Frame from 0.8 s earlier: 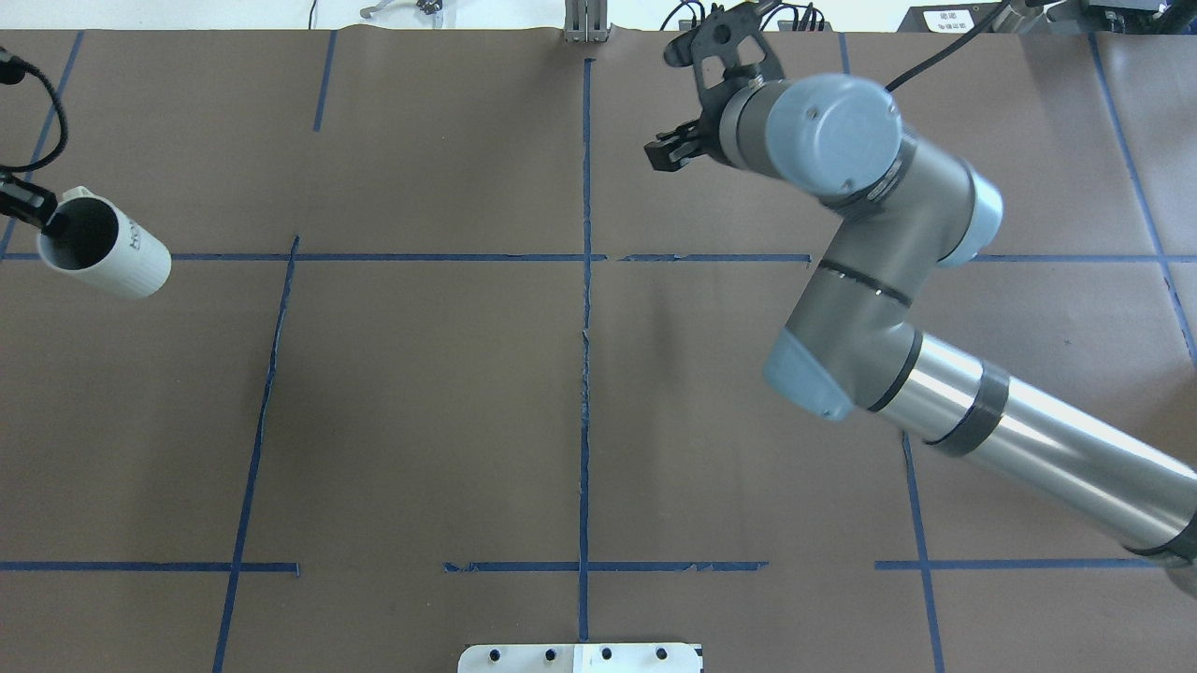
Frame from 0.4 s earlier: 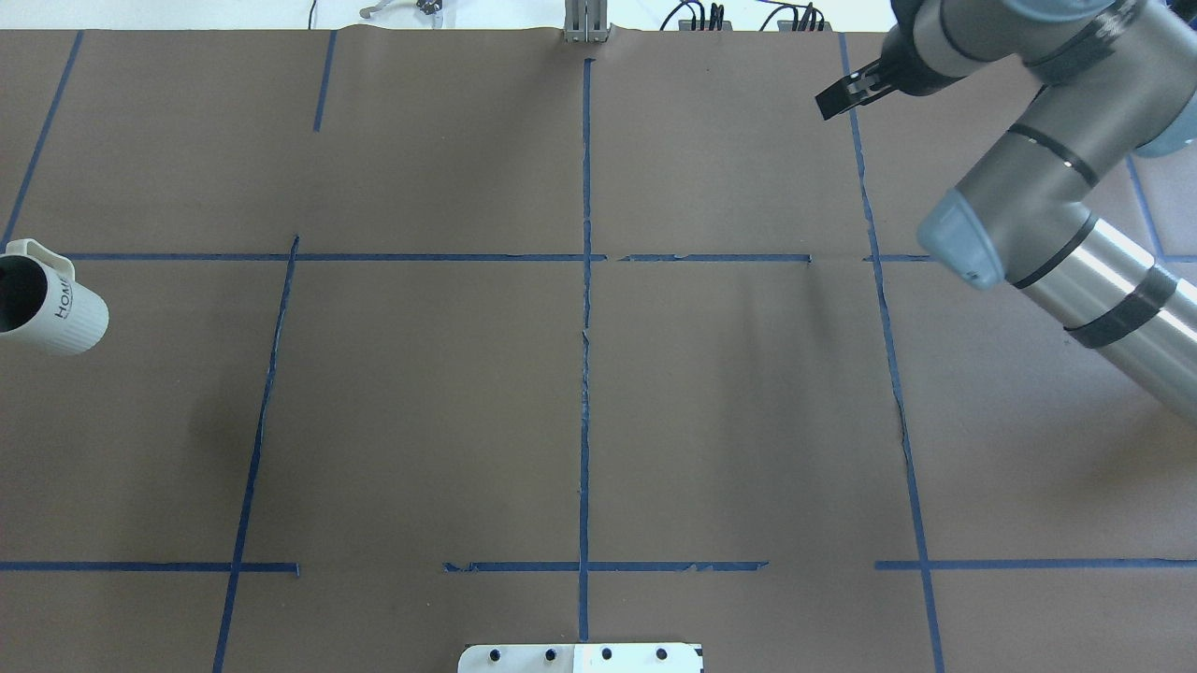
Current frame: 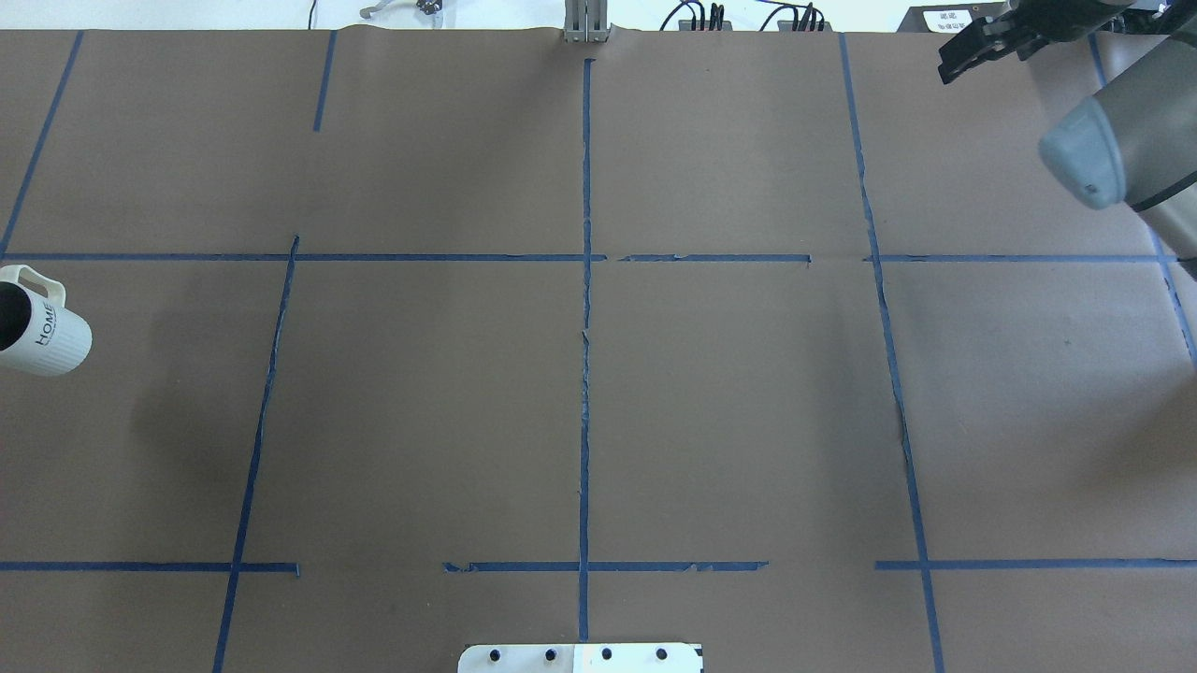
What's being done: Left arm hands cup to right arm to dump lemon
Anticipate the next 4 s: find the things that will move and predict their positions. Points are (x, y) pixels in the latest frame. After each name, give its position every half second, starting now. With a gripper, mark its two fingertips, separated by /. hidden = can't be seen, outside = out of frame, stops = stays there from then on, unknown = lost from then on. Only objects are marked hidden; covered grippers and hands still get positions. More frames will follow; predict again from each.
white mug: (32, 325) (67, 327) (100, 345) (110, 350) stops
robot's left gripper: outside (23, 301)/(25, 303) (77, 323)/(79, 326) (18, 288)/(51, 316) outside outside outside outside outside
robot's right gripper: (946, 78)/(1017, 56) (1042, 91)/(1113, 73) (1069, 94)/(1139, 77) (1082, 108)/(1151, 90) (1137, 136)/outside outside outside stops

